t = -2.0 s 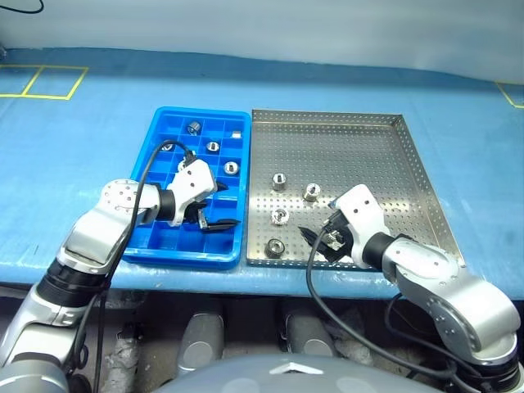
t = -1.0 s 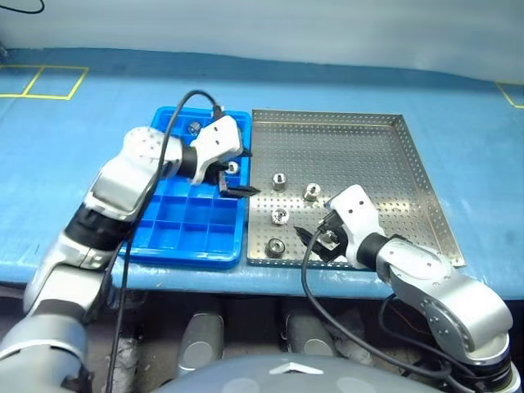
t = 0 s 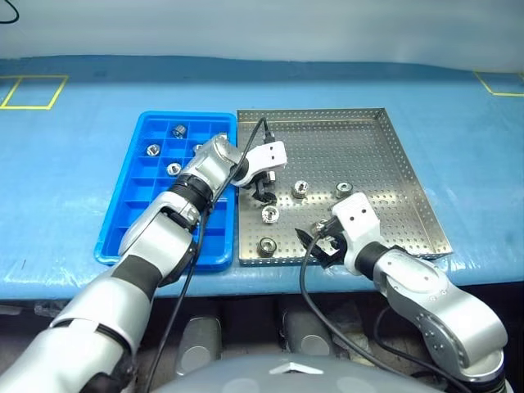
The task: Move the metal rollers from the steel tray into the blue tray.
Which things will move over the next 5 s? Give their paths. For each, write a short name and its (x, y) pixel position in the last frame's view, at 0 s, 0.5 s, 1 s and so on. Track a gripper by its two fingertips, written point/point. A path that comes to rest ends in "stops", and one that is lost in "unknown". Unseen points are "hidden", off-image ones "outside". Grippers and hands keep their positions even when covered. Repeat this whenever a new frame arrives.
metal roller: (269, 177) (268, 174) (228, 138) (162, 168) hidden hidden (142, 192) stops
metal roller: (270, 215) (269, 215) (271, 216) (282, 217) (282, 217) (279, 215) (272, 215) (270, 213) (270, 211) (273, 212) (273, 198)
metal roller: (267, 247) (266, 246) (267, 248) (278, 247) (278, 247) (275, 246) (270, 246) stops
metal roller: (300, 189) (300, 188) (301, 190) (315, 192) (315, 192) (311, 191) (304, 189) stops
metal roller: (344, 190) (342, 189) (345, 191) (359, 196) (358, 196) (354, 195) (347, 191) (344, 190) stops
left gripper: (274, 170)/(277, 201) (272, 169)/(270, 182) (232, 133)/(235, 147) (157, 161)/(169, 164) (154, 179)/(168, 180) (203, 183)/(219, 198) (266, 198)/(268, 225) (276, 203)/(272, 232) (278, 196)/(273, 228) (278, 203)/(271, 230) (277, 190)/(277, 209)
right gripper: (295, 228)/(329, 208) (296, 228)/(330, 207) (290, 224)/(324, 204) (273, 221)/(301, 198) (267, 223)/(295, 197) (276, 223)/(306, 198) (285, 221)/(318, 199) stops

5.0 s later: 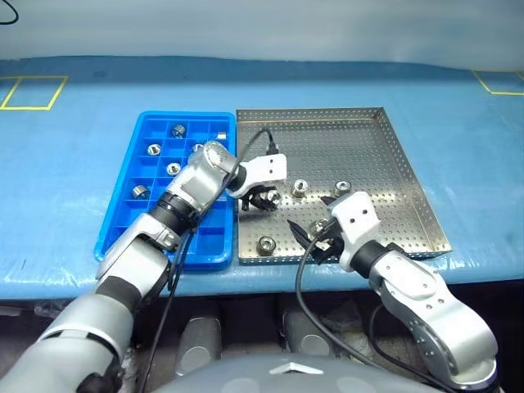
metal roller: (140, 193) hidden hidden hidden hidden (155, 188) hidden hidden (128, 199) (122, 202) (124, 201)
metal roller: (273, 198) (209, 172) (191, 192) (180, 202) (172, 211) (174, 212) (173, 214) hidden hidden hidden hidden
metal roller: (266, 246) (273, 246) (277, 246) (276, 247) (275, 247) (274, 247) (271, 247) (265, 247) (259, 247) (255, 246) (286, 183)
metal roller: (300, 188) (310, 190) (315, 191) (315, 192) (313, 192) (312, 192) (306, 190) (298, 189) (291, 187) (284, 185) hidden
metal roller: (342, 189) (354, 193) (358, 196) (357, 196) (357, 195) (355, 194) (350, 192) (341, 188) (333, 185) (326, 183) (327, 183)
metal roller: (318, 228) hidden hidden hidden hidden (328, 233) (325, 230) (319, 227) (314, 224) (308, 222) (309, 223)
left gripper: (277, 190)/(277, 209) (207, 164)/(219, 181) (188, 184)/(200, 197) (176, 193)/(194, 206) (178, 195)/(199, 210) (237, 173)/(239, 204) (271, 182)/(257, 215) (273, 210)/(253, 234) (275, 238)/(249, 253) (267, 248)/(250, 255) (296, 175)/(288, 196)
right gripper: (287, 219)/(320, 197) (264, 219)/(293, 192) (252, 227)/(277, 197) (252, 229)/(276, 199) (259, 229)/(284, 200) (279, 230)/(307, 204) (287, 229)/(319, 206) (288, 227)/(321, 207) (290, 225)/(324, 207) (292, 227)/(326, 208) (285, 218)/(319, 199)

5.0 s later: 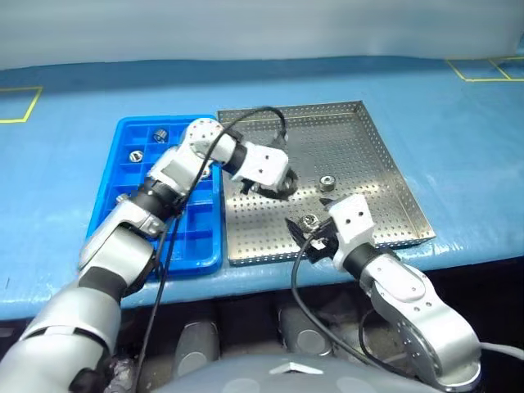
metal roller: (124, 201) (155, 186) (170, 180) (169, 179) (166, 181) (159, 184) (155, 185) (157, 184) (166, 181) (173, 178) (172, 179)
metal roller: hidden (175, 211) (189, 206) (188, 207) hidden hidden (175, 211) hidden hidden (191, 206) (193, 205)
metal roller: (286, 183) (187, 147) (158, 199) (152, 219) hidden (143, 227) (139, 230) (139, 229) hidden hidden hidden
metal roller: hidden (312, 191) (325, 196) (324, 196) (322, 195) (317, 193) (311, 191) (288, 185) (248, 176) (221, 176) (221, 187)
metal roller: (327, 183) (355, 195) (369, 202) (369, 202) (367, 200) (361, 196) (358, 195) (358, 196) (368, 201) (375, 205) (377, 205)
metal roller: (309, 223) hidden hidden hidden hidden (335, 234) (331, 235) hidden hidden (347, 241) (346, 241)
left gripper: (296, 175)/(288, 196) (188, 138)/(200, 145) (156, 191)/(170, 197) (146, 209)/(172, 217) (172, 185)/(206, 197) (210, 176)/(245, 192) (213, 180)/(247, 198) (197, 188)/(232, 204) (178, 194)/(214, 207) (168, 195)/(206, 207) (178, 188)/(216, 200)
right gripper: (285, 218)/(319, 199) (262, 220)/(290, 194) (233, 233)/(253, 198) (229, 237)/(248, 200) (259, 215)/(282, 192) (298, 189)/(324, 183) (299, 192)/(320, 185) (279, 188)/(297, 178) (241, 181)/(257, 170) (213, 182)/(230, 169) (230, 182)/(256, 173)

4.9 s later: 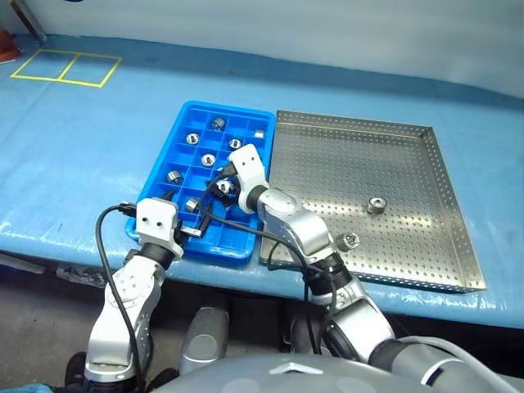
metal roller: (175, 178) (160, 183) (154, 185) (154, 186) (153, 186) (169, 179) (167, 180) (177, 180) (166, 187) (159, 189) (157, 189)
metal roller: (193, 205) hidden (174, 213) (175, 212) hidden (188, 207) (187, 208) (196, 207) (187, 214) (182, 216) (181, 216)
metal roller: (224, 187) (210, 190) (205, 191) (205, 192) (204, 192) (218, 188) (215, 189) (224, 189) (216, 192) (210, 193) (209, 193)
metal roller: (377, 205) hidden (356, 195) (358, 194) (314, 168) (236, 188) (232, 201) (246, 217) (241, 218) (235, 218) (234, 219)
metal roller: (348, 242) (337, 237) (332, 234) (332, 233) (331, 233) hidden hidden (350, 242) (338, 239) (337, 236) (336, 235)
left gripper: (174, 190)/(212, 201) (194, 180)/(230, 194) (222, 190)/(252, 212) (234, 198)/(262, 222) (214, 192)/(246, 210) (179, 198)/(215, 213) (185, 197)/(221, 212) (190, 196)/(224, 214) (199, 191)/(232, 210) (229, 207)/(256, 234) (243, 219)/(266, 251)
right gripper: (209, 186)/(233, 176) (316, 169)/(346, 160) (331, 189)/(361, 182) (340, 196)/(366, 189) (305, 173)/(323, 161) (229, 197)/(244, 183) (226, 209)/(241, 196) (218, 226)/(245, 204) (305, 202)/(339, 201) (312, 219)/(345, 218) (318, 234)/(346, 226)

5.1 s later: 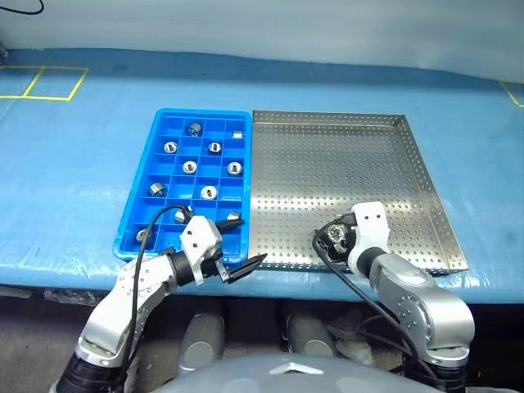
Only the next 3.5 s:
metal roller: (157, 189) (165, 186) (175, 182) (184, 179) (189, 178) (180, 181) hidden hidden
metal roller: (181, 216) (188, 213) (196, 210) (205, 207) (208, 206) (201, 209) hidden hidden
metal roller: (144, 236) (151, 231) (160, 225) (168, 221) hidden hidden hidden hidden
metal roller: (209, 193) (216, 192) (224, 190) (233, 188) (237, 188) (224, 191) (208, 193) (209, 192)
metal roller: (234, 219) hidden hidden hidden (257, 218) (247, 217) (233, 218) (233, 217)
metal roller: (336, 235) (301, 225) (257, 214) (223, 216) (222, 231) (213, 241) (200, 241) (201, 243)
left gripper: (245, 221)/(267, 254) (220, 220)/(247, 248) (189, 217)/(222, 238) (172, 212)/(208, 230) (184, 206)/(219, 228) (197, 187)/(228, 212) (198, 177)/(229, 197) (200, 178)/(230, 198)
right gripper: (319, 237)/(346, 228) (288, 230)/(309, 219) (245, 220)/(265, 208) (217, 222)/(234, 206) (223, 223)/(245, 200) (268, 195)/(295, 178) (303, 209)/(333, 200) (299, 207)/(329, 197)

